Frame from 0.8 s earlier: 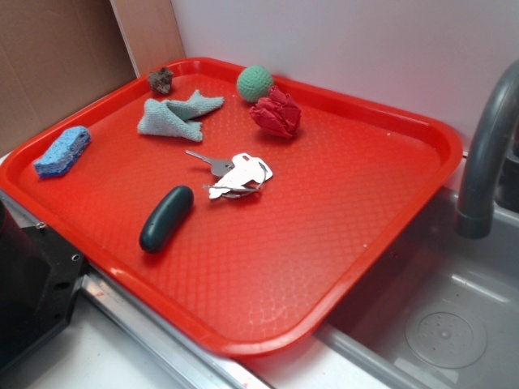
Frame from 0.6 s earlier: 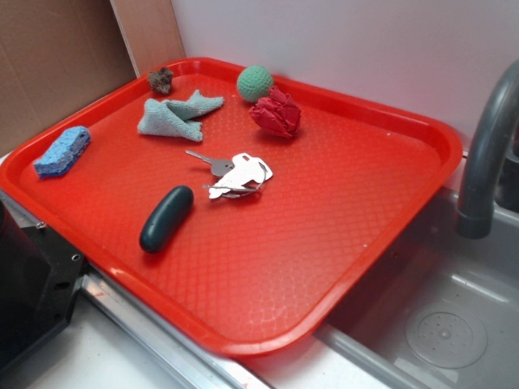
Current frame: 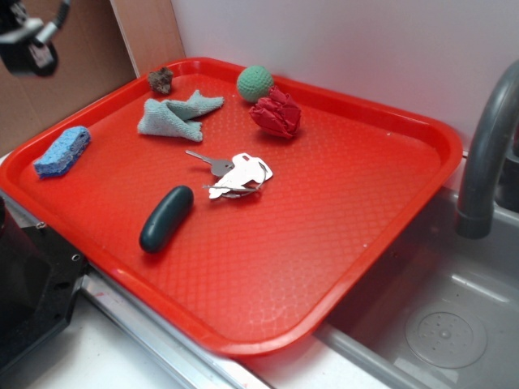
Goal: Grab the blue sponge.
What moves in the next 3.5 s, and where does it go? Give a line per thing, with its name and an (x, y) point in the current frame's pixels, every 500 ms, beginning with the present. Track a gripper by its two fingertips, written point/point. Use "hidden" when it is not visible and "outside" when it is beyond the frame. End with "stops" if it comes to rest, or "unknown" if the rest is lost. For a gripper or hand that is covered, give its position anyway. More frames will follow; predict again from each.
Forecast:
blue sponge: (62, 152) (64, 153) (73, 155) (83, 141) (92, 116) (100, 96) hidden hidden
robot's right gripper: outside/(40, 63) (31, 118)/(82, 116) (56, 142)/(103, 143) (69, 159)/(114, 164) (103, 165)/(133, 170) (132, 84)/(154, 90) outside outside

